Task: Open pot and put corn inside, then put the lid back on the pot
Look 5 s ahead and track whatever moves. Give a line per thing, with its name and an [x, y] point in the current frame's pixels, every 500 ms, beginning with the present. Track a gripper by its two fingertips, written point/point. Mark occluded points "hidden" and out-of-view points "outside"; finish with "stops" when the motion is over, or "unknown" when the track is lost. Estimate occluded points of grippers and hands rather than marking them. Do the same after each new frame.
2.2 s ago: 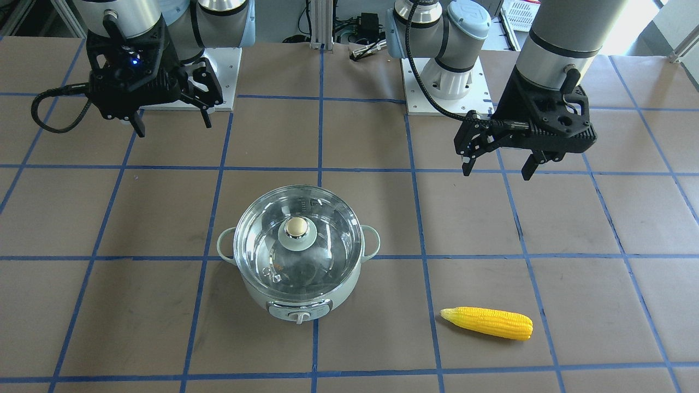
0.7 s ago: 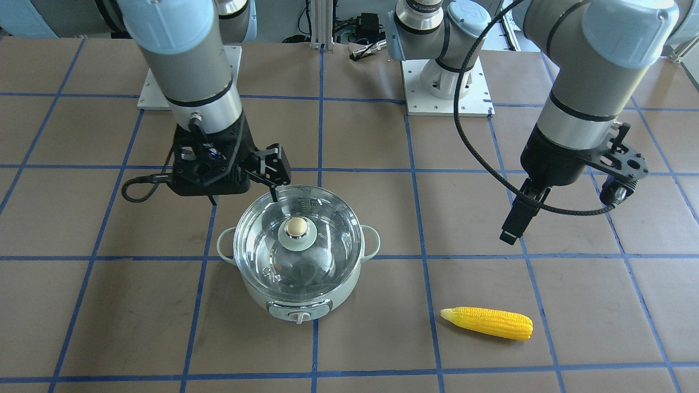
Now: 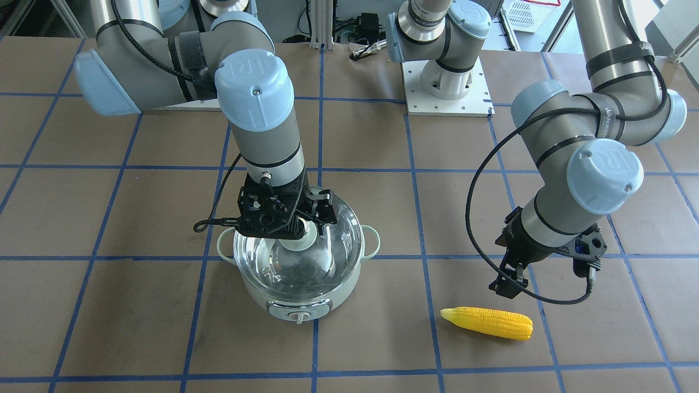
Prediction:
glass pot lid: [298, 240] [298, 240] [298, 240] [279, 238] [224, 231] [181, 225] [139, 219] [128, 218] [129, 219] [132, 219] [135, 219]
yellow corn cob: [488, 322] [488, 322] [488, 322] [489, 321] [486, 317] [433, 301] [379, 285] [339, 270] [305, 254] [291, 250] [295, 256]
robot's left gripper: [494, 257]/[490, 298] [491, 286]/[489, 327] [497, 297]/[496, 337] [495, 300]/[494, 337] [500, 310]/[500, 330] [494, 301]/[496, 322] [404, 288]/[402, 303] [325, 261]/[319, 274] [299, 248]/[293, 260] [304, 246]/[297, 260] [310, 242]/[299, 265]
robot's right gripper: [322, 234]/[275, 231] [322, 234]/[277, 231] [314, 235]/[282, 233] [308, 234]/[281, 233] [231, 219]/[202, 220] [163, 212]/[133, 213] [140, 208]/[109, 209] stops

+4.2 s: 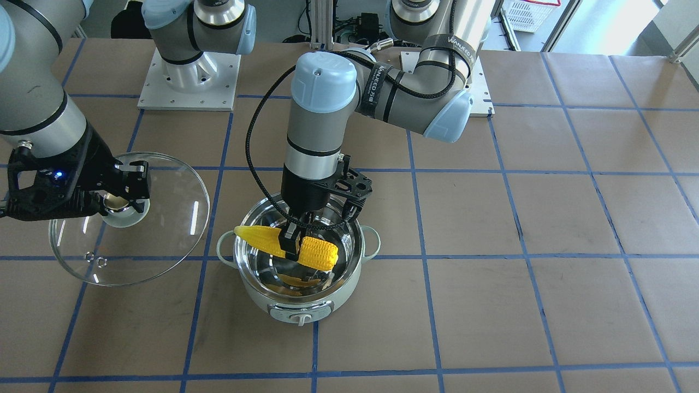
glass pot lid: [130, 219] [133, 219] [137, 219] [143, 219] [175, 222] [221, 229] [267, 237] [303, 244] stops
yellow corn cob: [288, 247] [292, 253] [297, 259] [300, 264] stops
robot's left gripper: [301, 246]/[295, 258] [305, 246]/[298, 262] [312, 234]/[296, 267] [309, 228]/[282, 256] [387, 240]/[349, 259] [486, 224]/[439, 233] [534, 169]/[483, 178] [525, 156]/[474, 164] [501, 159]/[451, 162] stops
robot's right gripper: [143, 208]/[112, 211] [144, 208]/[113, 211] [145, 208]/[114, 211] [156, 208]/[125, 210] [186, 210]/[156, 212] [255, 224]/[227, 224] [310, 233]/[283, 233] [317, 237]/[291, 237] stops

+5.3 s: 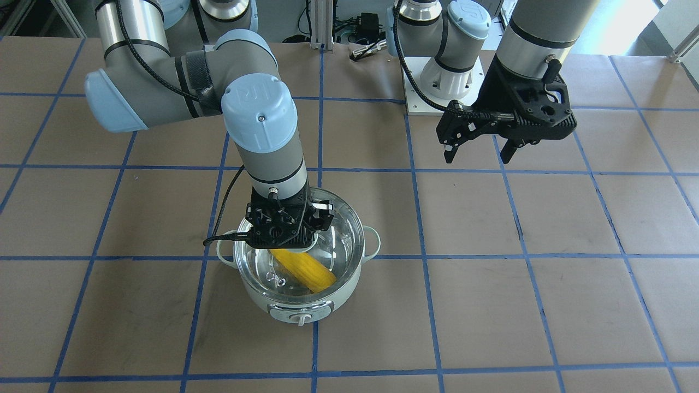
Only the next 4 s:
robot's right gripper: [312, 236]/[287, 237] [311, 234]/[286, 235] [312, 235]/[286, 235] [319, 232]/[271, 233] [259, 200]/[205, 204] [193, 140]/[131, 146] [187, 120]/[126, 125] stops

